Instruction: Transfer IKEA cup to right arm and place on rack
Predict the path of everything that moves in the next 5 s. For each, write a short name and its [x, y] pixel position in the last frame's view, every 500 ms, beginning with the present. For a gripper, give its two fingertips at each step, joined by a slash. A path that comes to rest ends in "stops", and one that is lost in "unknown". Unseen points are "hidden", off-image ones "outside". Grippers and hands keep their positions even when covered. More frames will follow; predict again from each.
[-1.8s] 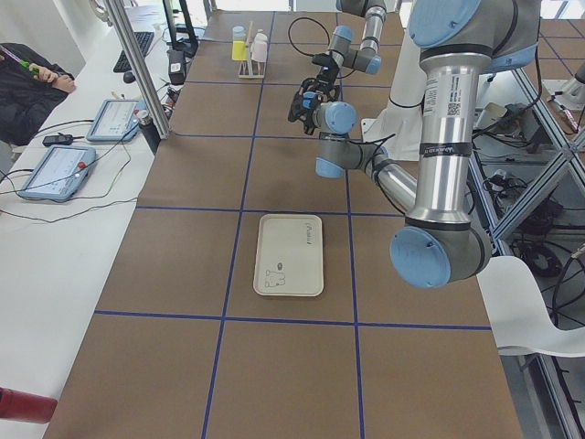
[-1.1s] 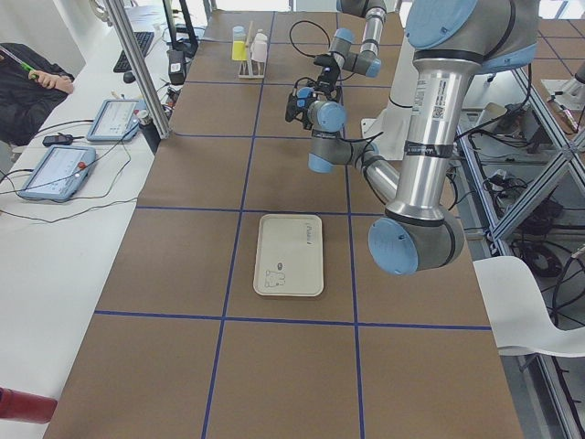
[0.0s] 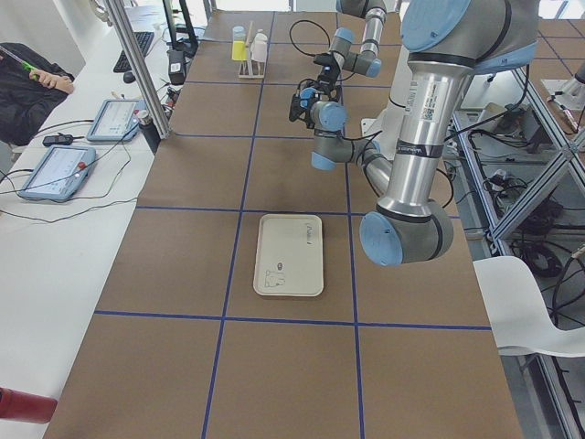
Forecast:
light blue cup: [308, 95] [309, 98] [310, 99] [310, 100] [310, 101] [307, 101] [304, 101] [300, 101] [285, 87] [276, 68] [276, 42]
robot's left gripper: [308, 108]/[308, 108] [310, 111]/[310, 111] [311, 113]/[311, 113] [312, 113]/[312, 112] [312, 114]/[312, 113] [312, 113]/[312, 113] [308, 122]/[311, 105] [293, 153]/[300, 131] [276, 194]/[288, 174] [265, 219]/[281, 200] [264, 222]/[280, 203]
robot's right gripper: [326, 109]/[306, 104] [325, 108]/[306, 103] [325, 108]/[306, 103] [324, 109]/[307, 104] [324, 107]/[307, 103] [323, 108]/[308, 104] [322, 106]/[308, 102] [308, 107]/[295, 102] [291, 98]/[279, 90] [281, 64]/[270, 54] [286, 28]/[274, 19]

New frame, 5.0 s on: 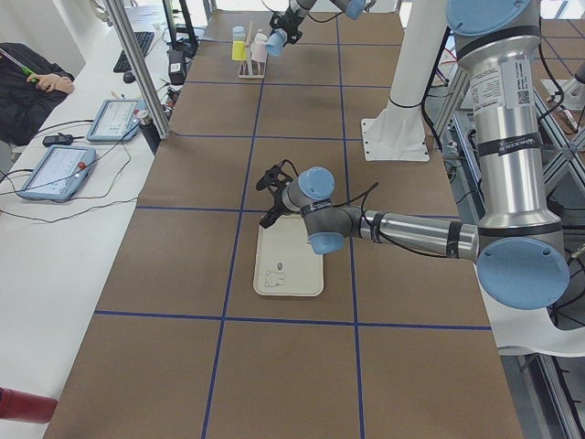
light blue cup: [276, 42] [276, 26] [275, 11] [273, 7] [270, 15] [266, 23] [265, 26] [264, 26] [263, 27] [260, 30] [259, 33]
robot's right gripper: [286, 29]/[274, 20] [288, 4]/outside [284, 2]/outside [281, 1]/outside [275, 12]/[263, 9] [273, 20]/[262, 17] [272, 18]/[261, 16] [271, 17]/[260, 16] [269, 19]/[258, 18] [265, 22]/[255, 21] [265, 24]/[254, 22]

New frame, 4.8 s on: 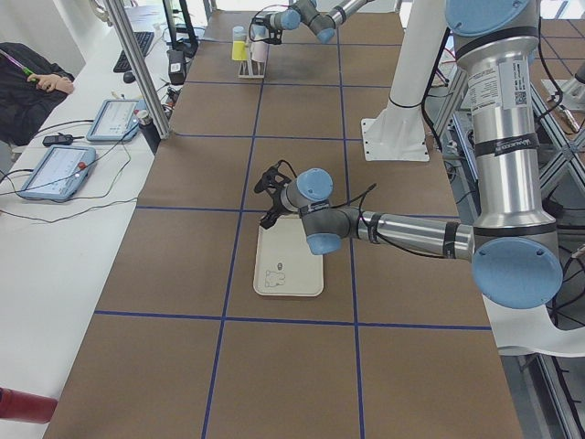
robot's left gripper: [264, 221]/[279, 201] [264, 221]/[279, 201] [264, 220]/[279, 200] [264, 221]/[279, 201] [264, 221]/[279, 201] [264, 221]/[279, 201] [266, 229]/[281, 208] [271, 268]/[282, 243] [261, 311]/[275, 283] [259, 351]/[274, 320] [260, 342]/[274, 309]
robot's right gripper: [265, 23]/[254, 22] [265, 24]/[253, 23] [265, 24]/[251, 21] [265, 14]/[249, 7] [273, 4]/outside outside [298, 5]/outside [299, 8]/[301, 0] stops

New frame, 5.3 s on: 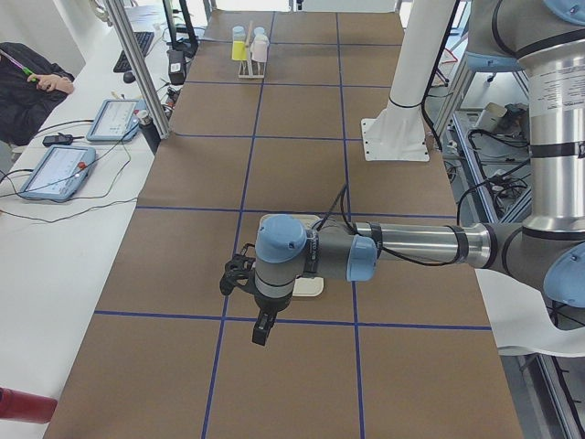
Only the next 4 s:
robot's left gripper: [264, 336]/[277, 303] [270, 334]/[283, 301] [273, 331]/[286, 299] [273, 330]/[286, 299] [265, 324]/[280, 293] [261, 321]/[277, 291] stops

